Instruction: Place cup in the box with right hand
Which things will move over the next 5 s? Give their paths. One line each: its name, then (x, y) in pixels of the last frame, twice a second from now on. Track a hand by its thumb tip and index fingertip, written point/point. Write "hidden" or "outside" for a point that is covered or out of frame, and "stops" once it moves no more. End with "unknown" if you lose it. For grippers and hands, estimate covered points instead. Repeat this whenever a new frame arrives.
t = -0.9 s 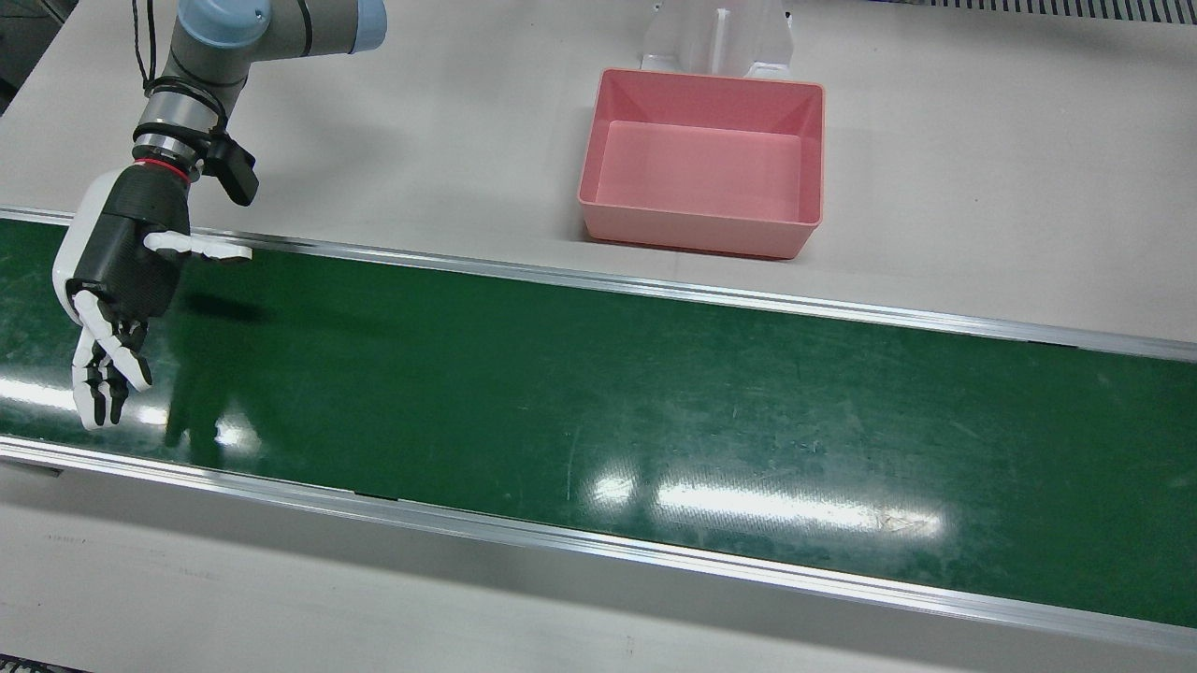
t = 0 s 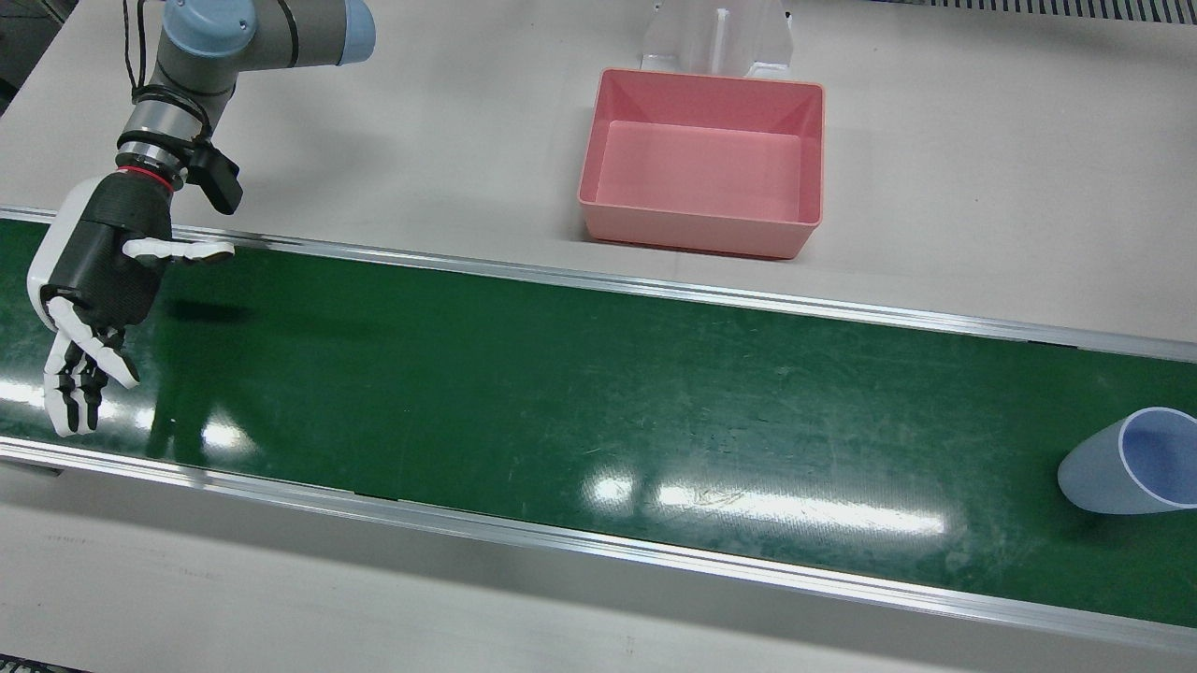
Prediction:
light blue plastic cup: (1135, 462) (1024, 445) (913, 428) (801, 412) (688, 397) (575, 382) (468, 367) (369, 355) (273, 341) (224, 310) (339, 211)
black and white robot hand: (232, 249)/(135, 385) (252, 269)/(160, 400) (273, 290)/(185, 414) (286, 293)/(201, 418) (293, 283)/(208, 414) (300, 274)/(216, 410) (307, 281)/(225, 411) (314, 288)/(233, 411) (316, 293)/(237, 409) (306, 273)/(235, 378) (411, 178)/(364, 271)

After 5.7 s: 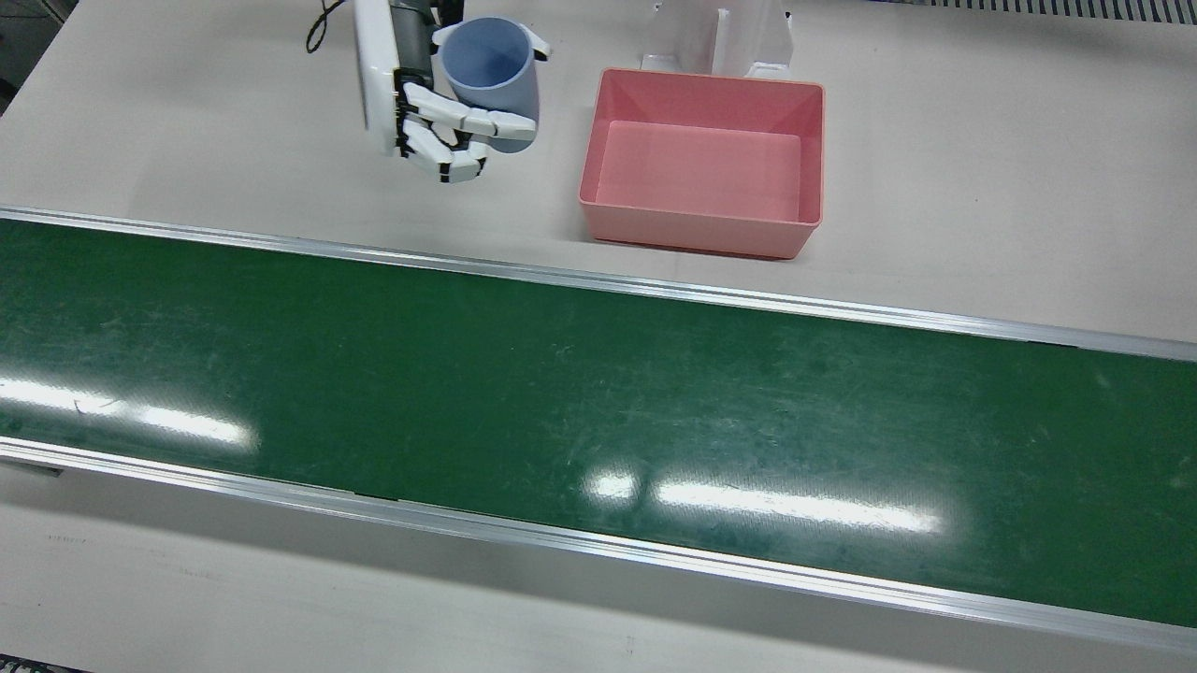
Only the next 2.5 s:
light blue plastic cup: (492, 80) (594, 99) (663, 115) (647, 123) (632, 131) (628, 131)
black and white robot hand: (550, 52)/(535, 131) (637, 59)/(633, 142) (673, 62)/(673, 152) (579, 57)/(564, 162) (467, 58)/(435, 179) (127, 136)/(34, 280)

